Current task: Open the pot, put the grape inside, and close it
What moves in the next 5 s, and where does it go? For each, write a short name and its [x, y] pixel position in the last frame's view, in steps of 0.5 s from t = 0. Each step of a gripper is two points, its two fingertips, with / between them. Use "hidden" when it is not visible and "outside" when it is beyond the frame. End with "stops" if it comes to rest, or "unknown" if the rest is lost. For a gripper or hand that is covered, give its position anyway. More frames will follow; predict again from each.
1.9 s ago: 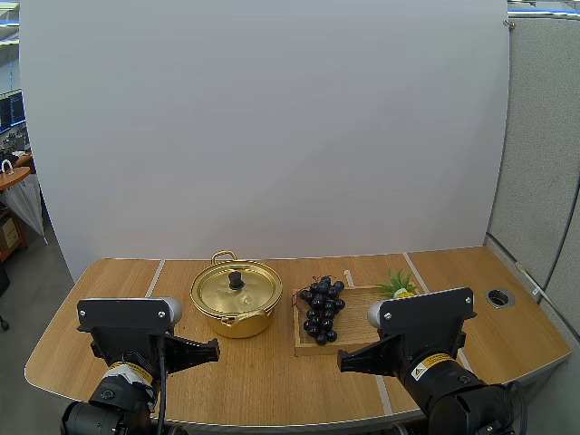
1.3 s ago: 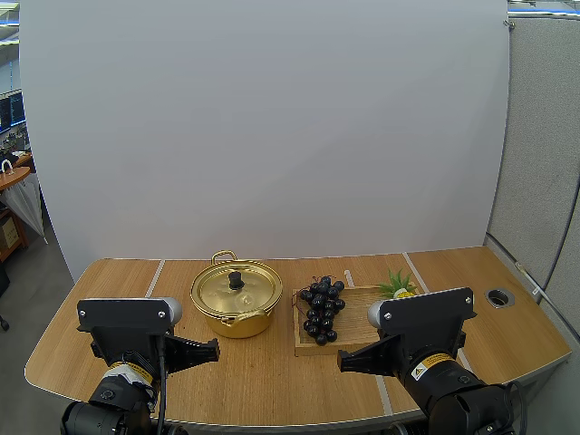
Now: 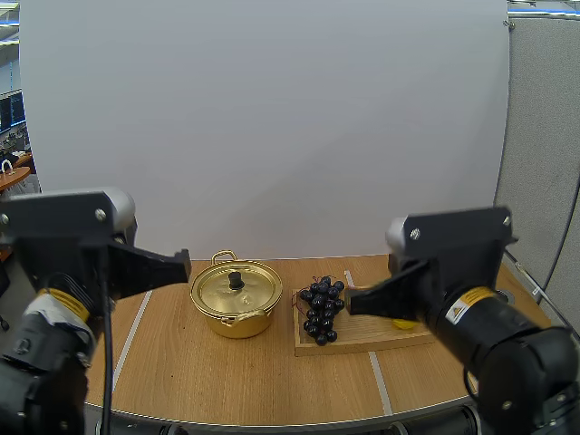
gold pot lid with black knob: [236, 288] [236, 288] [236, 288] [236, 288] [236, 288] [236, 288] [236, 288] [236, 288] [236, 285] [228, 205] [204, 71]
robot's left gripper: [134, 223]/[134, 223] [126, 222]/[126, 222] [153, 207]/[153, 207] [144, 205]/[191, 209] [162, 236]/[204, 251] [204, 239]/[235, 257] [215, 257]/[241, 273] [229, 271]/[253, 288] [236, 280]/[247, 287] [228, 202]/[239, 209] [191, 39]/[207, 46]
robot's right gripper: [394, 264]/[394, 264] [398, 261]/[398, 261] [386, 285]/[386, 285] [376, 261]/[391, 260] [360, 261]/[407, 258] [360, 261]/[408, 258] [360, 261]/[408, 258] [360, 261]/[408, 258] [360, 261]/[408, 258] [359, 260]/[407, 257] [350, 256]/[397, 257]

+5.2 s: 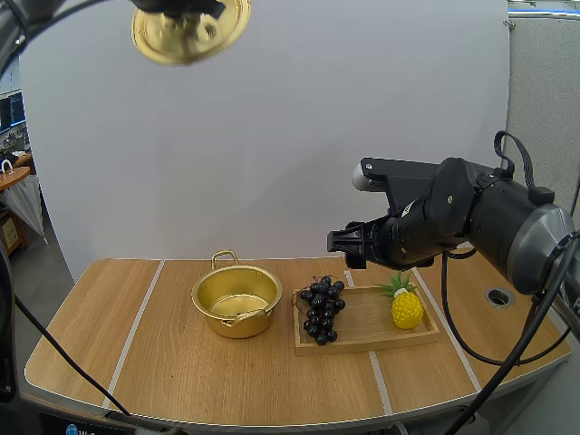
bunch of dark grapes: [322, 309] [322, 309] [322, 309] [322, 309] [322, 309] [322, 309] [322, 309] [322, 309] [322, 310] [327, 310] [330, 279]
robot's left gripper: [180, 1]/[196, 8] outside outside stops
robot's right gripper: [349, 256]/[396, 257] [332, 269]/[376, 268] [300, 286]/[340, 285] [305, 292]/[343, 291] [295, 286]/[334, 292] [301, 287]/[340, 294] [306, 288]/[345, 295] [306, 301]/[345, 305] [309, 314]/[347, 316] [316, 317]/[342, 318] [316, 267]/[342, 268]

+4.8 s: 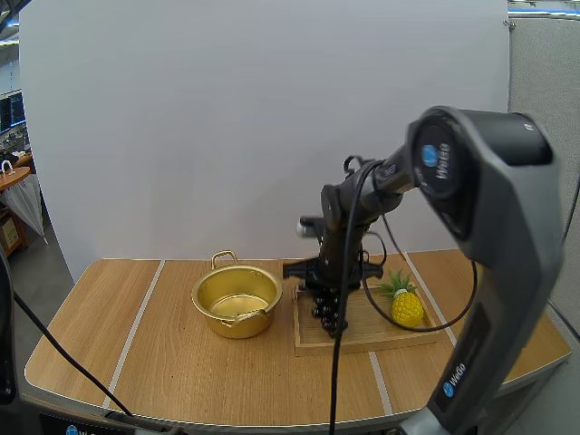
bunch of dark grapes: [328, 301] [332, 247] [256, 251] [249, 268] [241, 284] [239, 293] [235, 294] stops
robot's right gripper: [316, 296]/[341, 296] [318, 241]/[345, 242] [262, 243]/[288, 238] [229, 256]/[252, 250] [229, 287]/[250, 280] [231, 300]/[251, 293] [224, 304]/[257, 293] [219, 280]/[254, 270] [217, 221]/[258, 213] [238, 210]/[239, 210] [231, 231]/[231, 231]

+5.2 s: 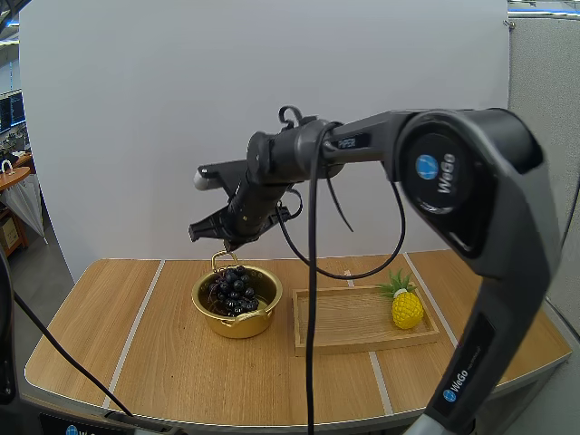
gold pot lid with black knob: hidden hidden hidden hidden hidden hidden hidden hidden [204, 43] [216, 121] [232, 217]
robot's left gripper: outside outside outside outside outside outside outside outside outside [212, 101]/[226, 109] [231, 206]/[241, 214]
robot's right gripper: [230, 245]/[230, 245] [230, 263]/[230, 263] [229, 270]/[229, 270] [236, 290]/[236, 290] [239, 272]/[239, 272] [244, 209]/[245, 209] [298, 173]/[298, 173] [315, 164]/[315, 164] [341, 230]/[341, 230] [344, 228]/[344, 228] [341, 262]/[342, 262]

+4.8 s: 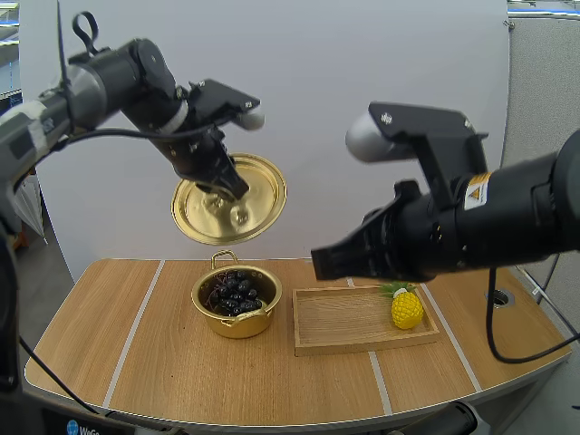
gold pot lid with black knob: [228, 198] [237, 246] [239, 271] [237, 280] [235, 287] stops
robot's left gripper: [225, 180]/[236, 189] [236, 234]/[245, 241] [240, 261]/[248, 267] [239, 269]/[247, 275] [237, 280]/[245, 286] [237, 281]/[245, 287] [224, 241]/[248, 261] [197, 157]/[232, 188] [172, 124]/[218, 161] [167, 225]/[196, 245] [198, 280]/[198, 281]
robot's right gripper: [347, 241]/[347, 241] [341, 263]/[342, 263] [341, 263]/[342, 263] [341, 263]/[341, 263] [341, 263]/[341, 263] [341, 263]/[341, 263] [341, 263]/[341, 263] [341, 263]/[341, 263] [345, 261]/[346, 261] [360, 255]/[360, 255] [370, 256]/[370, 256]

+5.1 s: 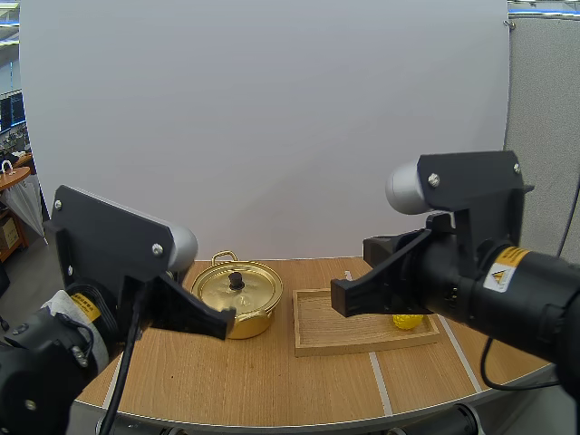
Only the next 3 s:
robot's left gripper: [193, 258]/[194, 258] [181, 248]/[181, 248] [171, 275]/[171, 275] [178, 292]/[178, 292] [175, 308]/[175, 308] [175, 319]/[175, 319] [175, 319]/[175, 319]
robot's right gripper: [368, 248]/[368, 248] [380, 234]/[381, 234] [391, 276]/[391, 276] [388, 301]/[388, 301] [384, 321]/[384, 321] [385, 330]/[385, 330] [385, 330]/[385, 330]

